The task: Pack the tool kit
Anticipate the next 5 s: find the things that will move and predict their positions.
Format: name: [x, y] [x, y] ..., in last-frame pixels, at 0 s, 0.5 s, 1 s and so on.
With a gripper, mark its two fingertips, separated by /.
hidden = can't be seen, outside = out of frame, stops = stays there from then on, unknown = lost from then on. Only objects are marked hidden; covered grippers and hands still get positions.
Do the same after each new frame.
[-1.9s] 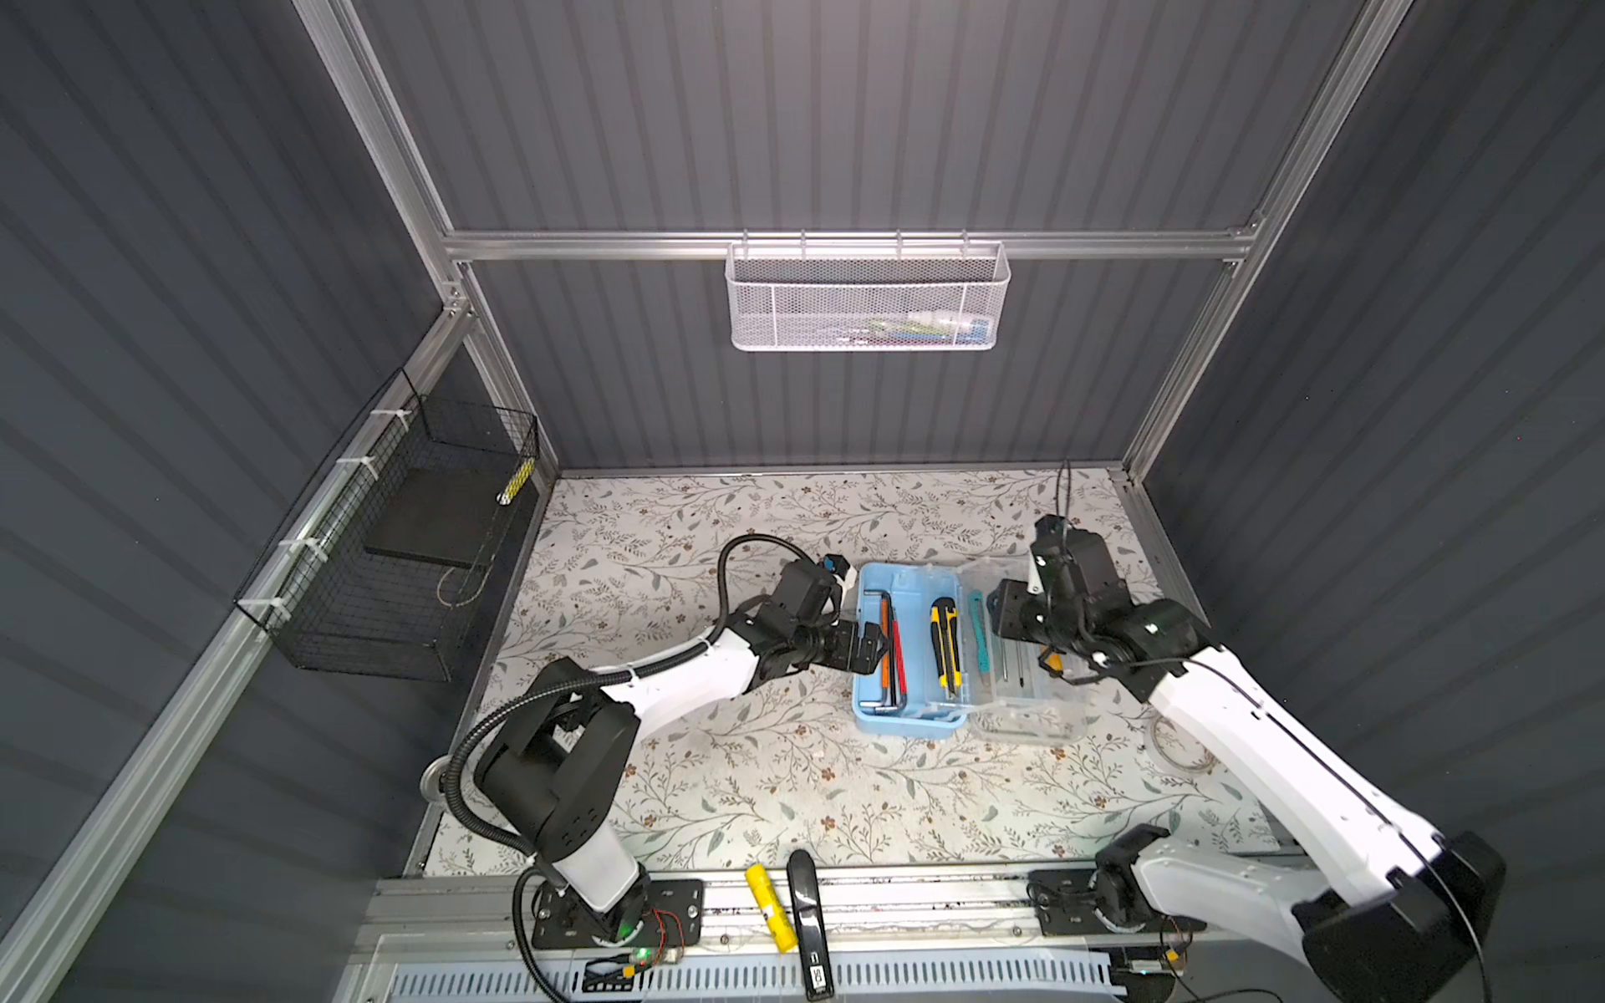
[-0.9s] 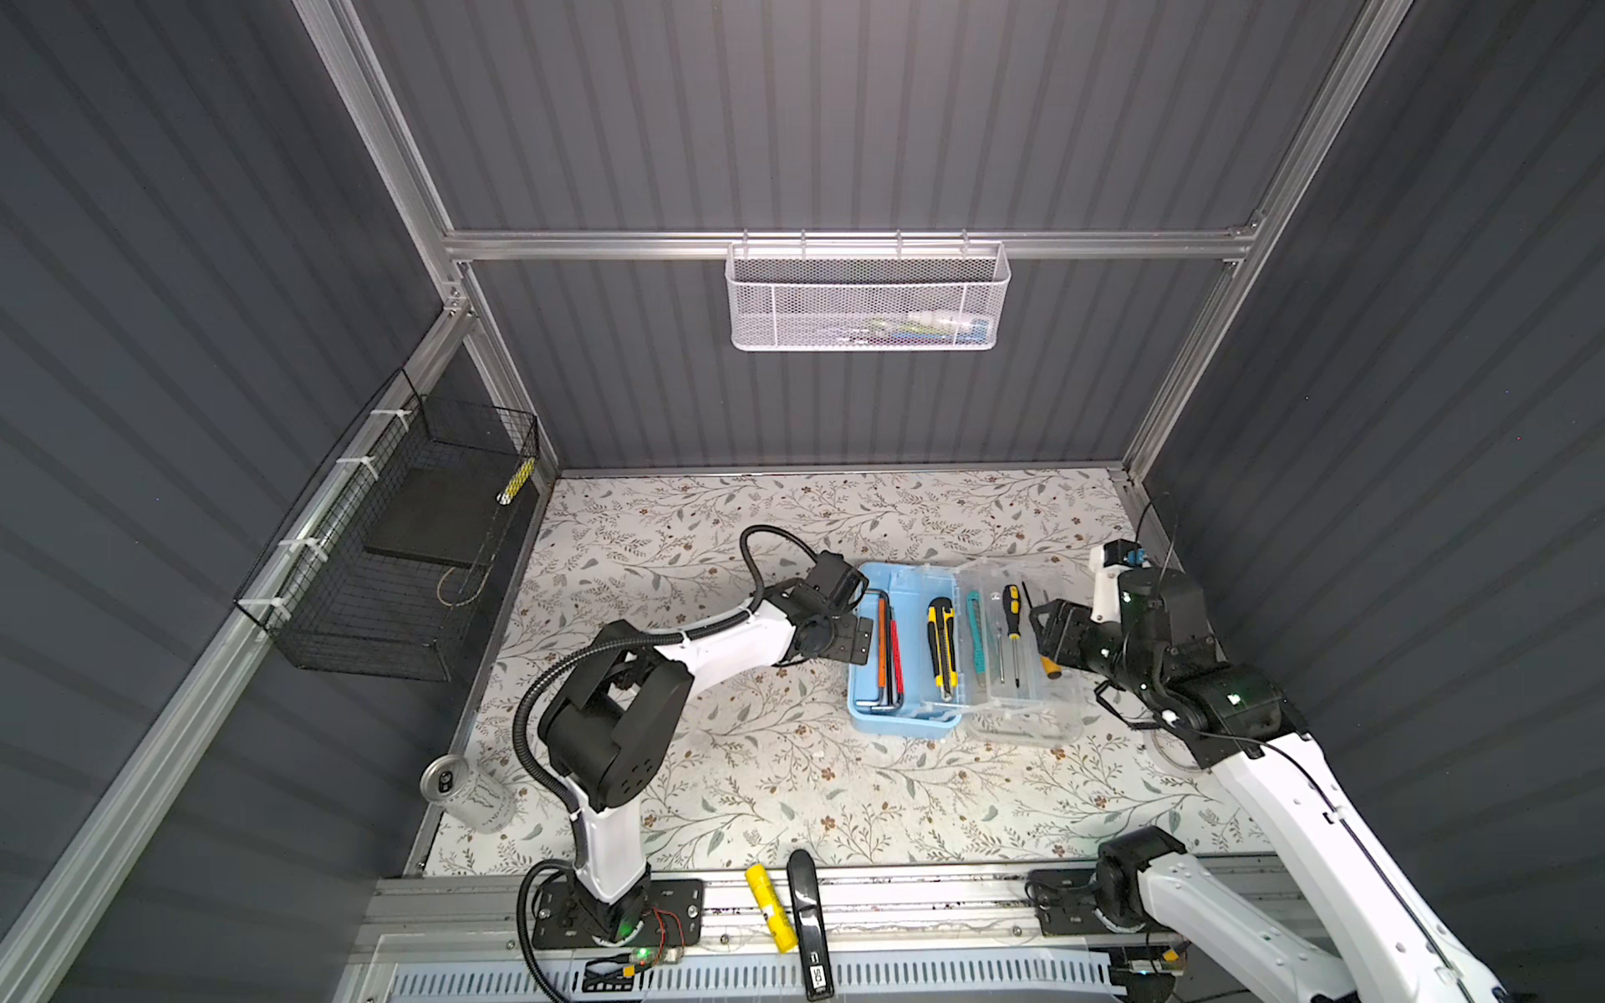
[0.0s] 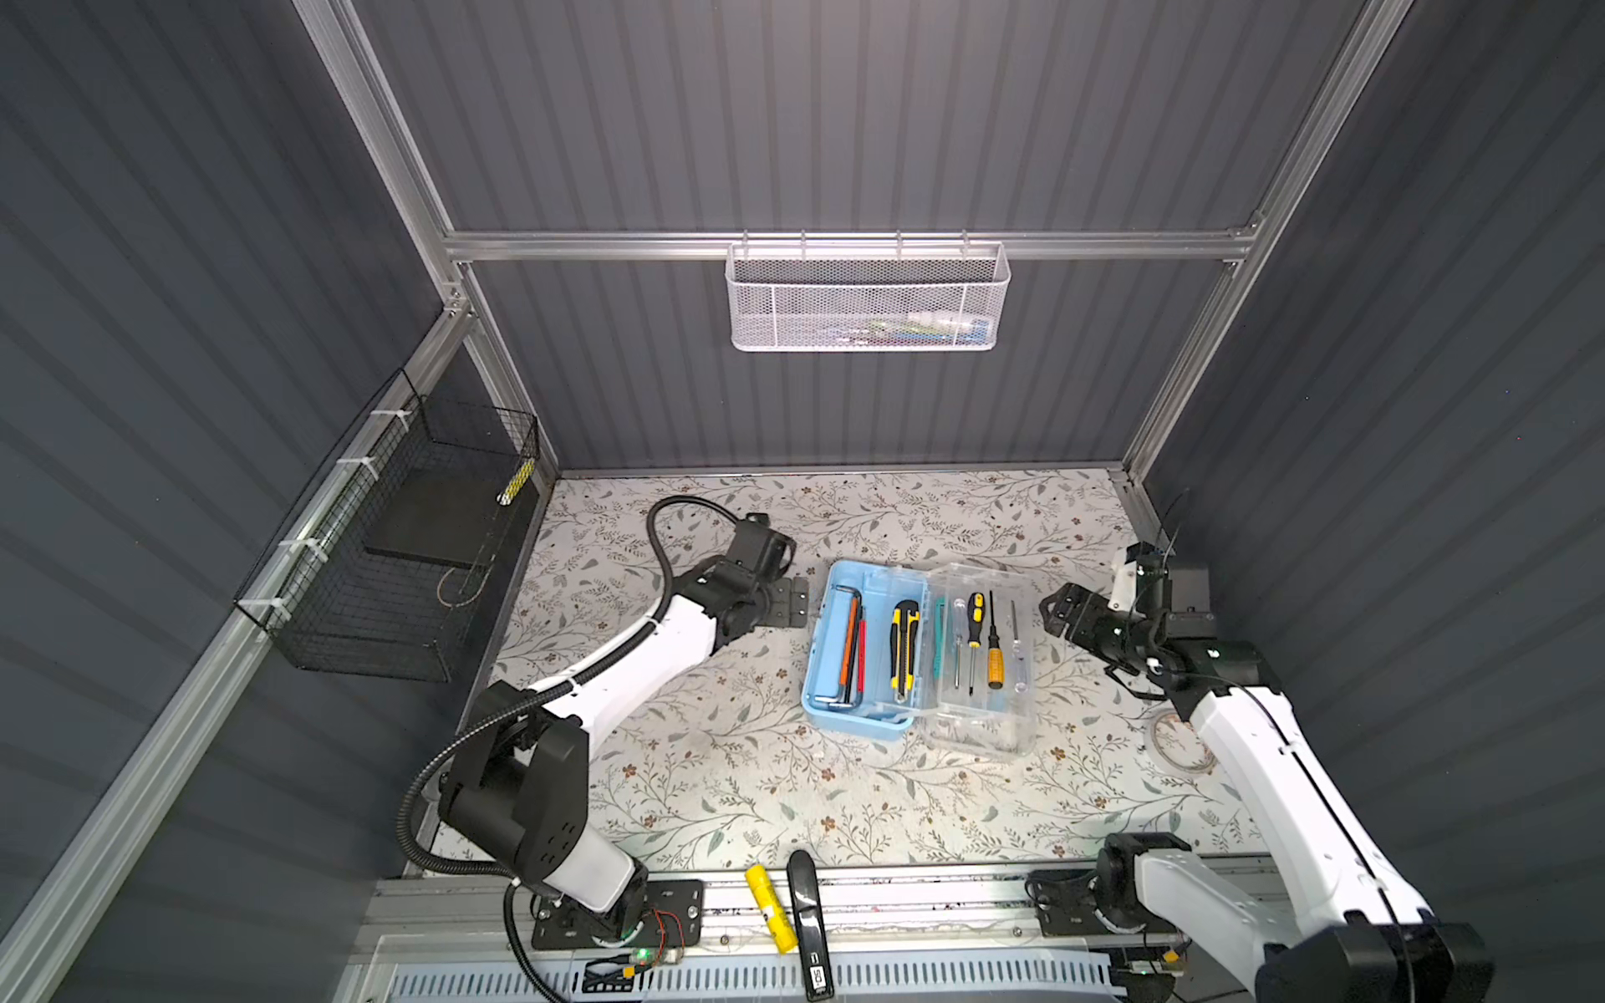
robot's left gripper: [734, 594]/[796, 597] [760, 614]/[761, 614] [786, 617]/[787, 617] [802, 626]/[803, 626] stops
robot's right gripper: [1043, 604]/[1094, 630] [1071, 635]/[1099, 658] [1062, 662]/[1064, 663] [1035, 667]/[1036, 668] [1019, 659]/[1020, 660] [1017, 655]/[1018, 656] [1019, 658]/[1020, 659] [1024, 657]/[1024, 658] [1029, 643]/[1030, 644] [1048, 656]/[1049, 657] [1034, 667]/[1035, 669]

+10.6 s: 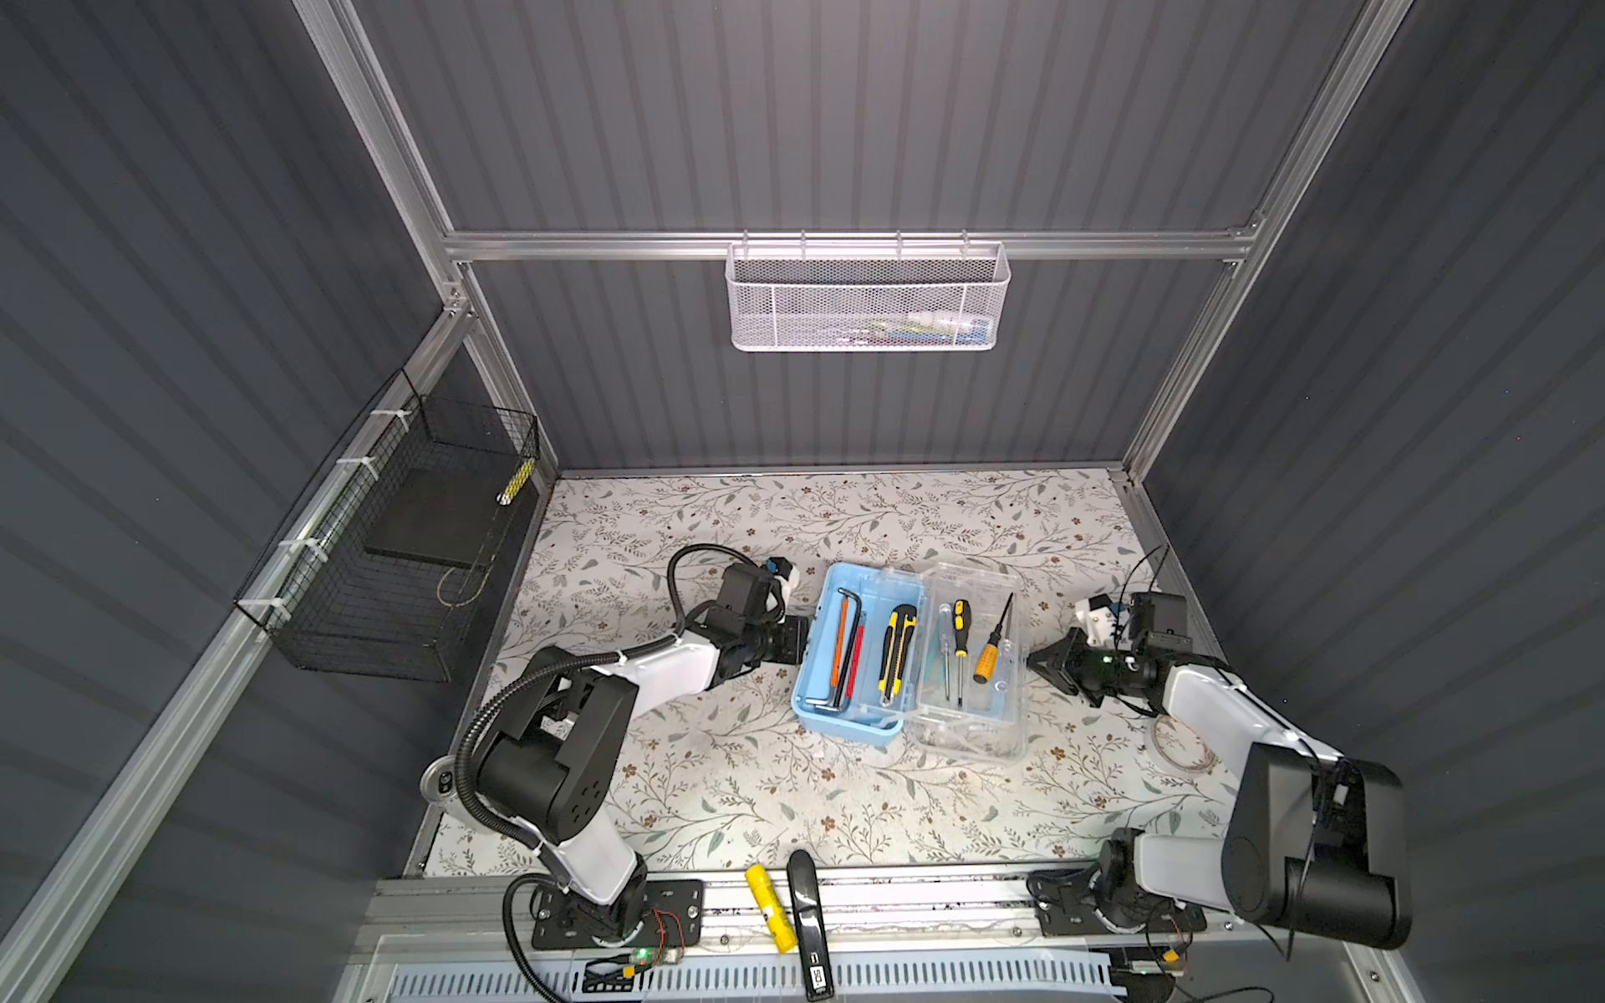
blue toolbox with clear lid: [908, 657] [908, 653] [904, 648] [891, 645] [872, 647] [860, 649] [859, 649] [877, 649] [902, 648] stops
robot's left gripper: [811, 637]/[812, 637] [811, 636]/[812, 636] [811, 638]/[812, 638] [810, 642]/[811, 642] [801, 639]/[802, 639] [771, 637]/[772, 637] [785, 640]/[819, 647] [833, 667]/[860, 677] [877, 690]/[906, 706] [792, 654]/[850, 680] [795, 670]/[848, 698]
robot's right gripper: [1024, 660]/[1025, 661] [1027, 648]/[1028, 649] [1008, 619]/[1009, 620] [966, 599]/[967, 599] [897, 580]/[899, 580] [846, 582]/[847, 582] [892, 573]/[913, 575] [917, 637]/[944, 642] [926, 614]/[953, 620] [915, 591]/[943, 595] [913, 581]/[940, 586]

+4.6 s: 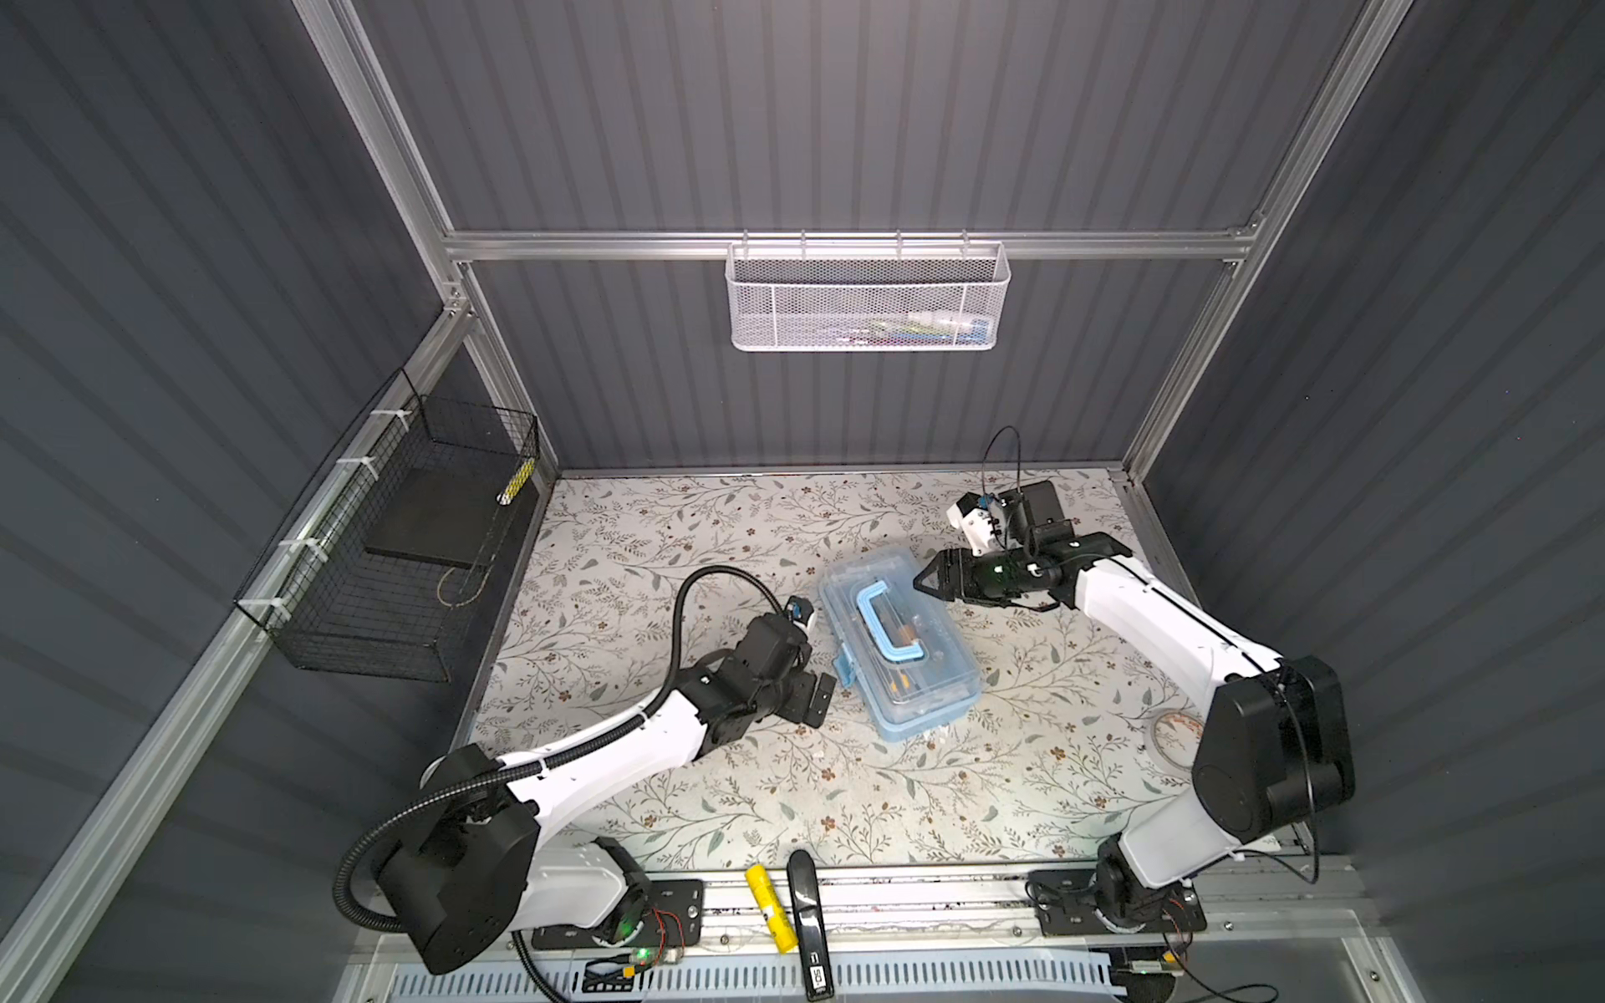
robot's left gripper: [773, 663]/[831, 687] [799, 670]/[852, 698] [806, 666]/[858, 692] [790, 657]/[845, 679] [766, 655]/[824, 669] [765, 648]/[825, 657] [791, 657]/[836, 654] [807, 663]/[836, 655] [811, 660]/[828, 655] [818, 654]/[830, 651] [825, 651]/[834, 648]
robot's right gripper: [914, 585]/[941, 589] [912, 582]/[940, 587] [913, 592]/[941, 598] [914, 592]/[941, 599] [914, 603]/[941, 610] stops

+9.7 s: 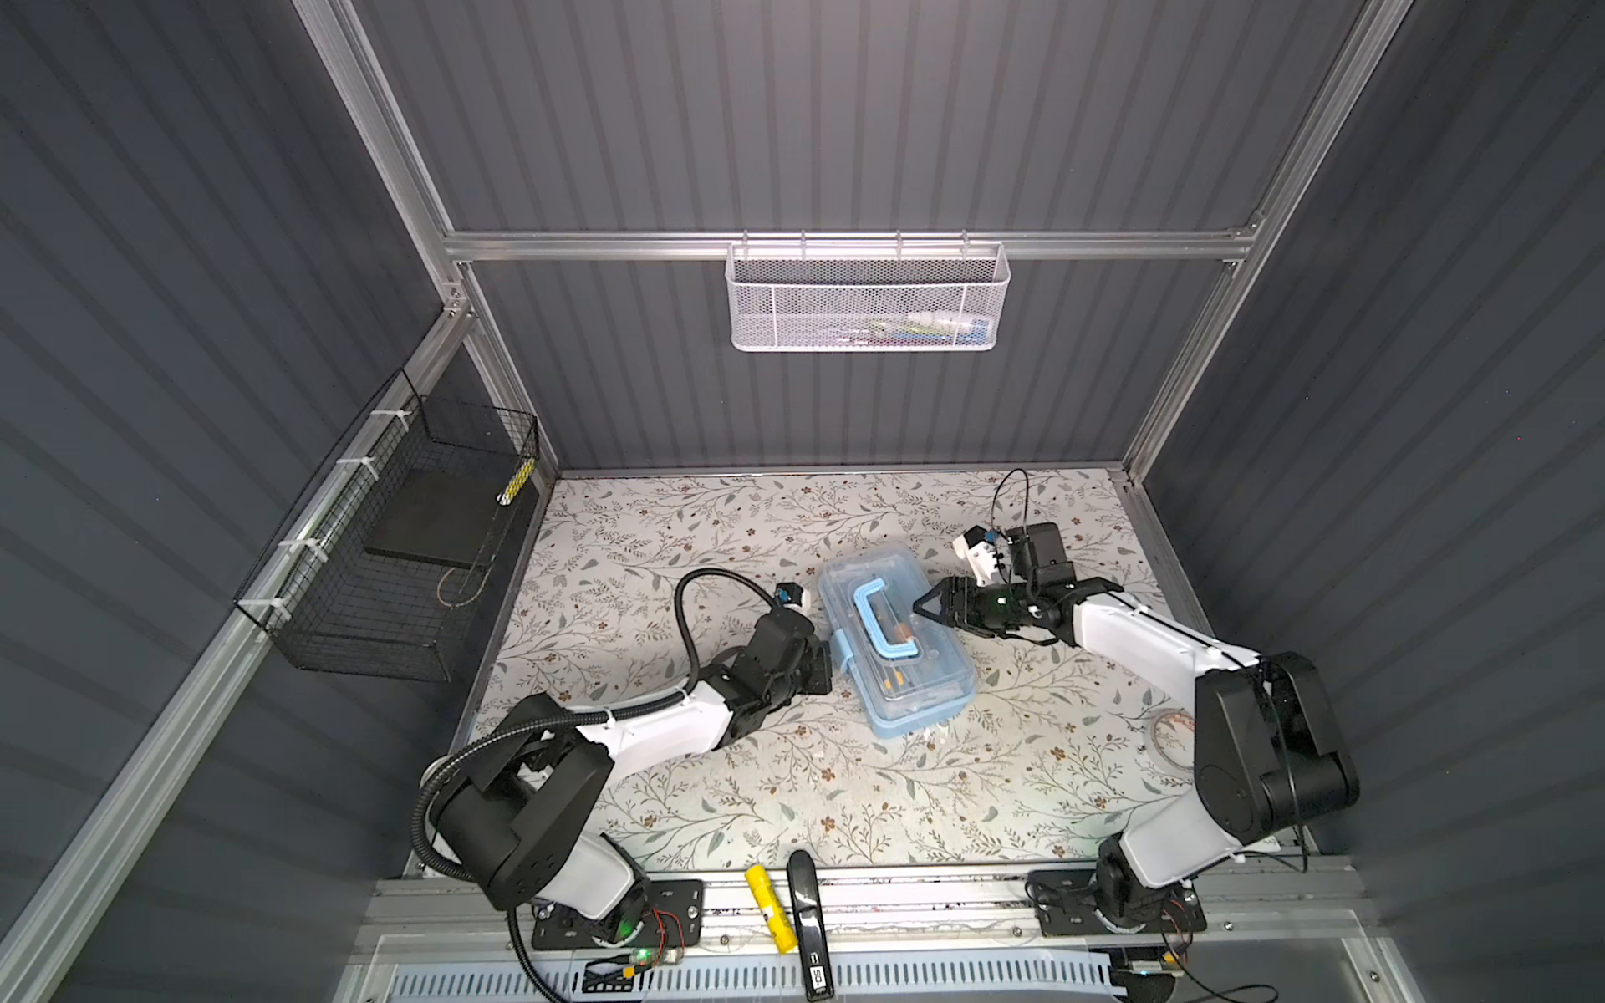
robot's left gripper: [823, 653]/[826, 653] [829, 655]/[830, 655] [827, 664]/[828, 664] [830, 662]/[831, 662] [831, 663]/[832, 663] [831, 664]/[833, 664] [833, 660]/[834, 660] [837, 661]/[838, 661] [742, 609]/[786, 605] [662, 620]/[722, 606] [674, 625]/[733, 614]
robot's right gripper: [913, 610]/[937, 617] [911, 610]/[933, 617] [911, 611]/[933, 617] [911, 610]/[933, 618] [911, 610]/[933, 618] [910, 610]/[932, 617] [909, 607]/[930, 614] [907, 604]/[928, 611] [915, 605]/[936, 613] [957, 656]/[982, 664] [940, 707]/[966, 710]

